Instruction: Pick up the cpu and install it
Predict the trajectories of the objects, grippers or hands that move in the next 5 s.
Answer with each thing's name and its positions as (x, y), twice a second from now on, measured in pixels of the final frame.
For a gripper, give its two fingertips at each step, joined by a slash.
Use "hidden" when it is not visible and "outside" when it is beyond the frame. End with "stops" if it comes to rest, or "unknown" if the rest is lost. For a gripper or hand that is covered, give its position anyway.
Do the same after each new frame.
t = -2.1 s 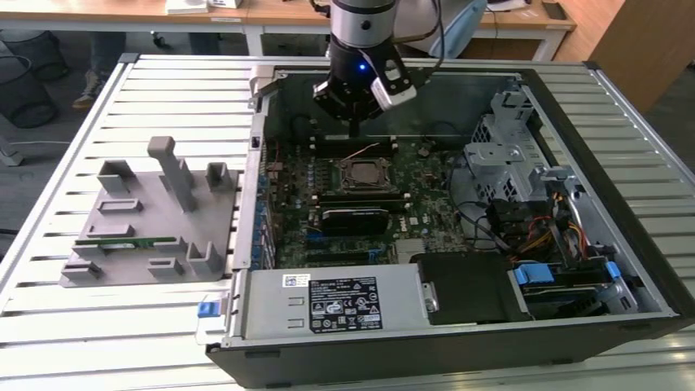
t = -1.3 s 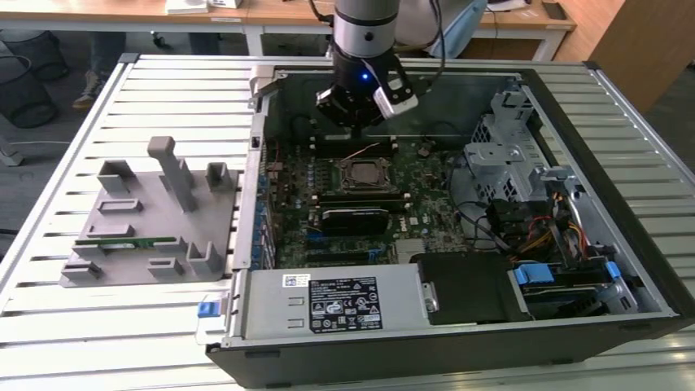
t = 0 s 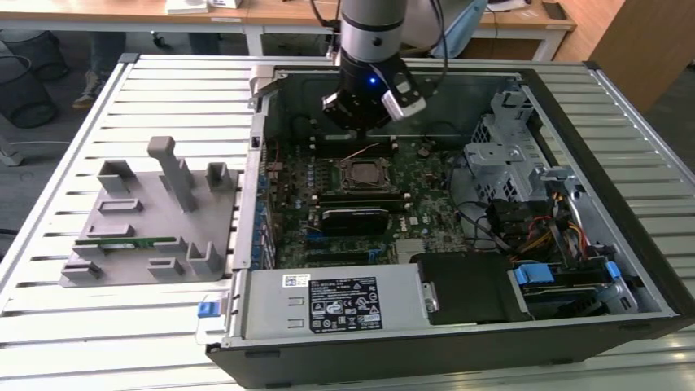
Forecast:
gripper: (359, 146)/(358, 146) (361, 147)/(361, 147) (363, 147)/(362, 147) (364, 148)/(364, 148) (365, 149)/(365, 149) (367, 150)/(367, 150) (368, 151)/(368, 151) (370, 153)/(369, 153) stops

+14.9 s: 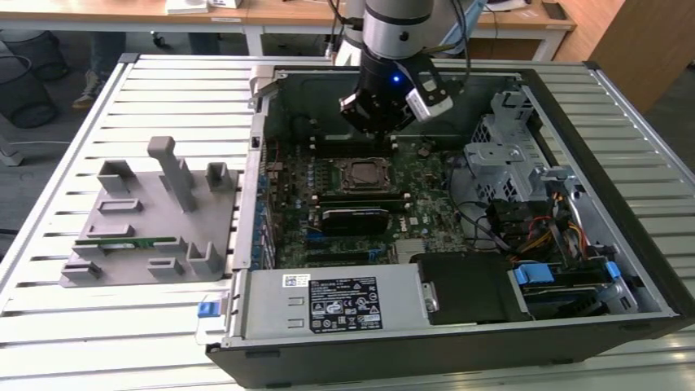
gripper: (375, 150)/(375, 150) (376, 156)/(376, 156) (377, 163)/(376, 163) (378, 170)/(377, 170) (377, 173)/(376, 173) (376, 177)/(376, 177) (376, 181)/(375, 181) (370, 182)/(370, 182) (366, 182)/(366, 182) stops

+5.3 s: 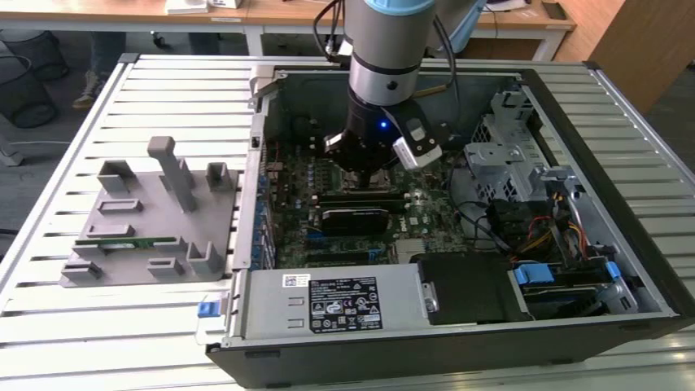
gripper: (362, 187)/(362, 187) (361, 189)/(361, 189) (360, 185)/(360, 185) (359, 187)/(358, 187) (357, 190)/(356, 190) (355, 192)/(355, 192) (355, 192)/(354, 192) (354, 191)/(354, 191) (353, 193)/(353, 193) (350, 195)/(350, 195) (345, 196)/(344, 196)

